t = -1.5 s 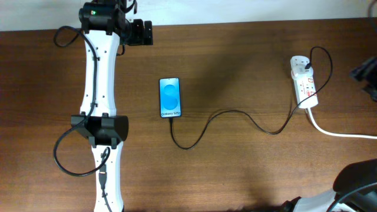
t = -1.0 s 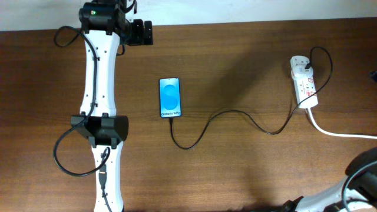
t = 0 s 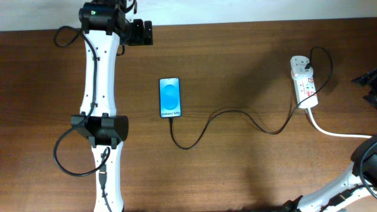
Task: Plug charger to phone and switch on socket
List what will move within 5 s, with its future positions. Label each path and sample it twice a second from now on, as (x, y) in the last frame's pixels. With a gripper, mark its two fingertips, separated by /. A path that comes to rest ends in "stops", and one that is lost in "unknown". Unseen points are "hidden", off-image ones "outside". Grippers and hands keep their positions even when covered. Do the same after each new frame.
robot's right gripper: (354, 80)/(365, 96) (348, 72)/(361, 88) (340, 71)/(352, 86) (333, 72)/(345, 85) (316, 77)/(328, 89) (311, 79)/(324, 90) (308, 81)/(322, 93) (315, 81)/(327, 94) (311, 78)/(324, 90) stops

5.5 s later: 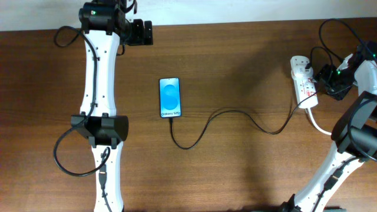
robot's right gripper: (311, 81)/(325, 93) (310, 79)/(325, 91) (309, 81)/(323, 93) (342, 82)/(356, 97) (370, 45)/outside (315, 22)/(352, 28) (295, 25)/(332, 27) (296, 19)/(334, 21) (303, 42)/(345, 39) (273, 96)/(309, 88) (267, 116)/(300, 110)

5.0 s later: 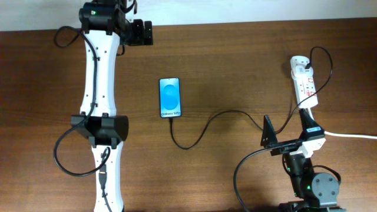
robot's left gripper: (121, 41)/(150, 39) (121, 41)/(150, 39) (121, 41)/(150, 39) (121, 41)/(150, 39) (122, 41)/(150, 39) (121, 43)/(149, 40) (120, 42)/(148, 41) (96, 7)/(133, 9) outside (60, 89)/(100, 86) (77, 113)/(115, 113)
robot's right gripper: (267, 116)/(300, 110) (262, 124)/(293, 118) (260, 129)/(290, 125) stops

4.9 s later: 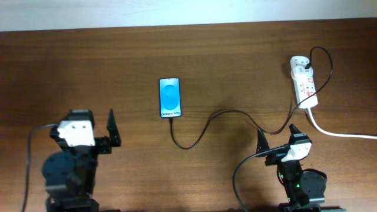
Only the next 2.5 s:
robot's left gripper: (72, 112)/(110, 111) (89, 124)/(124, 125) (94, 134)/(127, 135) stops

